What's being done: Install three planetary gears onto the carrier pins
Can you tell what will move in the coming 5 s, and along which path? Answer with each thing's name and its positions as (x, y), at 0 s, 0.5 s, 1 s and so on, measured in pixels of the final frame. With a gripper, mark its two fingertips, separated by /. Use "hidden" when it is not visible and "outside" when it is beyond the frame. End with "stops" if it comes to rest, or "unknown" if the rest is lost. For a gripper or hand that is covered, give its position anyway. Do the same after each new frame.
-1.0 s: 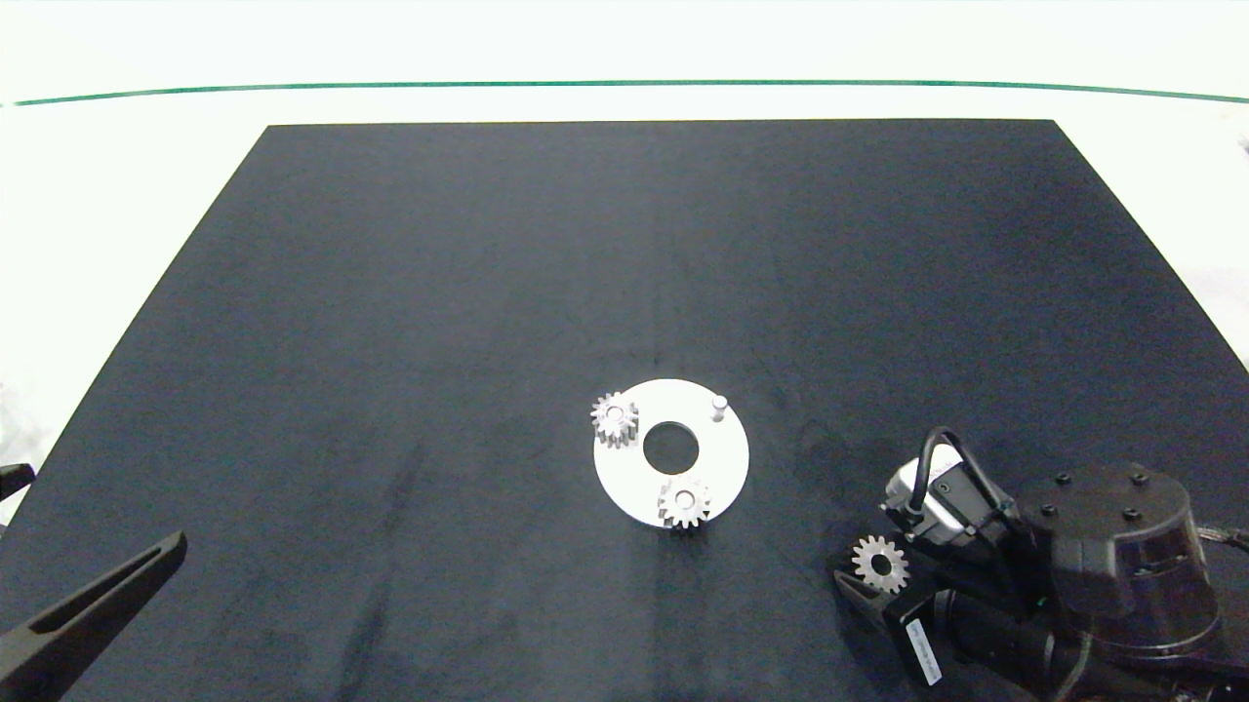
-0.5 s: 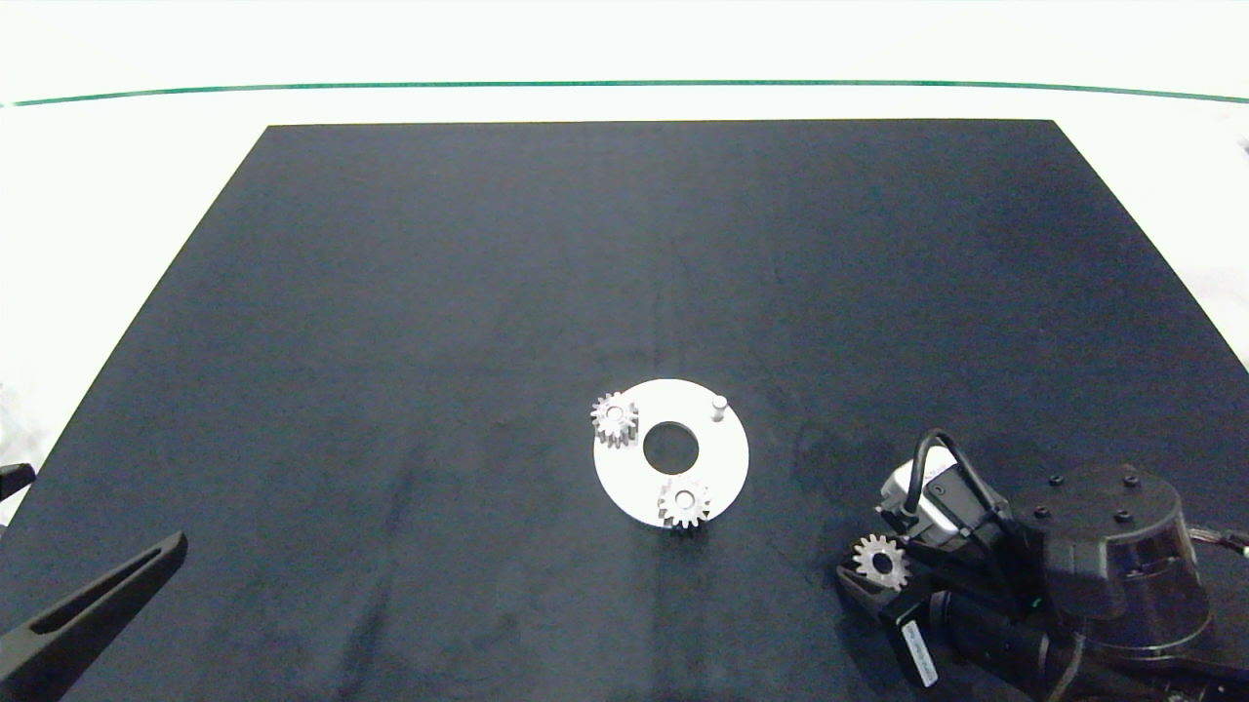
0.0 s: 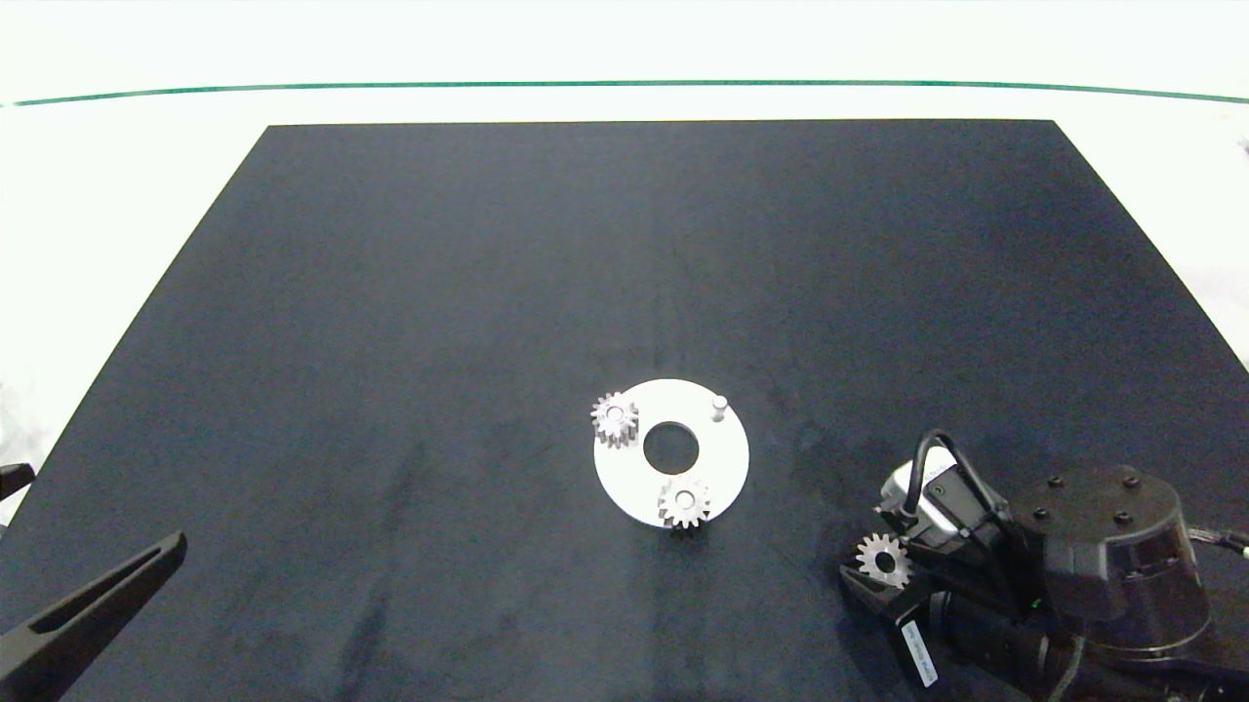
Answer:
small silver gear: (884, 564) (888, 489) (891, 414) (821, 386) (768, 386) (740, 385) (722, 394) (720, 394) (718, 399) stops
robot's left gripper: (11, 475)/(169, 536) (14, 482)/(172, 545) outside/(155, 555) outside/(139, 556) outside/(143, 560) outside/(146, 563) outside/(148, 570) outside/(151, 579) outside/(144, 581) outside/(133, 572) outside/(56, 608)
robot's right gripper: (859, 561)/(882, 545) (878, 533)/(902, 516) (869, 416)/(895, 402) (798, 387)/(822, 375) (746, 388)/(769, 376) (721, 388)/(744, 376) (704, 396)/(726, 383) (703, 394)/(726, 382) (667, 417)/(754, 370) (680, 418)/(769, 368) (831, 426)/(938, 364)

